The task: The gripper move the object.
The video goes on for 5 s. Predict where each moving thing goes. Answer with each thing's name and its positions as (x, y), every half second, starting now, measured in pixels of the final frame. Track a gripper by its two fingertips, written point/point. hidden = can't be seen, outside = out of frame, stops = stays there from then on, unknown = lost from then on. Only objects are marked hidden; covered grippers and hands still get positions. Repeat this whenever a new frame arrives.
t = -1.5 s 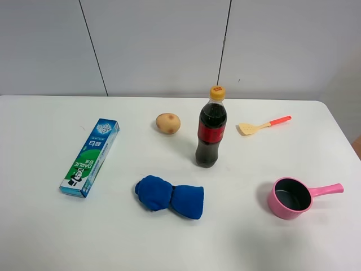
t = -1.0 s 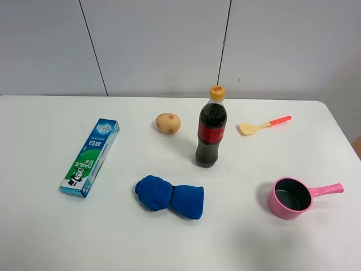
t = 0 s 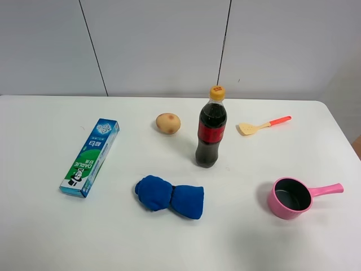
black robot gripper: outside outside outside (244, 156)/(284, 133) (241, 156)/(282, 130) (218, 152)/(253, 131) (208, 147)/(243, 126) (198, 142)/(233, 120) (194, 139)/(228, 119) (191, 139)/(225, 119) (193, 136)/(221, 120)

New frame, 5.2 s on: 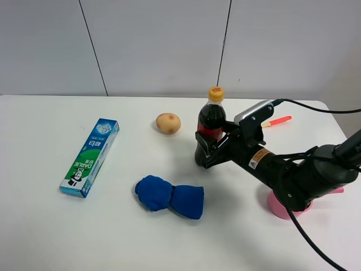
cola bottle with yellow cap: (210, 130) (213, 121) (207, 102) (182, 61) (150, 40) (126, 61) (120, 73) (117, 78) (117, 82) (116, 85) (116, 86)
black robot gripper: (196, 133)/(219, 120) (199, 126)/(223, 112) (191, 108)/(217, 93) (164, 67)/(192, 51) (132, 44)/(160, 30) (111, 64)/(133, 53) (107, 77)/(127, 67) (105, 81)/(124, 72) (104, 85)/(123, 76) (104, 88)/(123, 79) (103, 89)/(123, 80)

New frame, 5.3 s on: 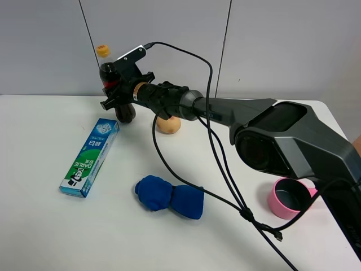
black robot gripper: (103, 90)/(123, 80) (93, 84)/(125, 67) (95, 78)/(127, 61) (89, 33)/(123, 16) (123, 46)/(166, 26) (148, 56)/(197, 33) outside outside outside outside outside

